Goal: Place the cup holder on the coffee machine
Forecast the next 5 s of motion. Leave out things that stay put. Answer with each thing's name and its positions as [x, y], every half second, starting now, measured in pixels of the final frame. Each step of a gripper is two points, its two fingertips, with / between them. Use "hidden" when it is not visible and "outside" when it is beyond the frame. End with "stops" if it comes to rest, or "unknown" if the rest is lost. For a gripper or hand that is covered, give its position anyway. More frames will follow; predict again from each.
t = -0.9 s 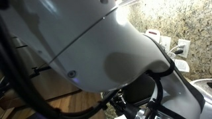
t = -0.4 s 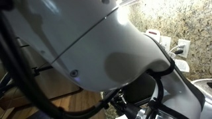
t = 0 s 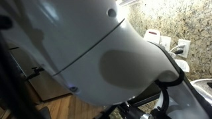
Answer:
gripper: [116, 104]/[115, 101] [116, 104]/[115, 101] [117, 104]/[116, 100] [121, 106]/[118, 94] [122, 116]/[117, 101] outside/[111, 110] outside outside outside outside outside

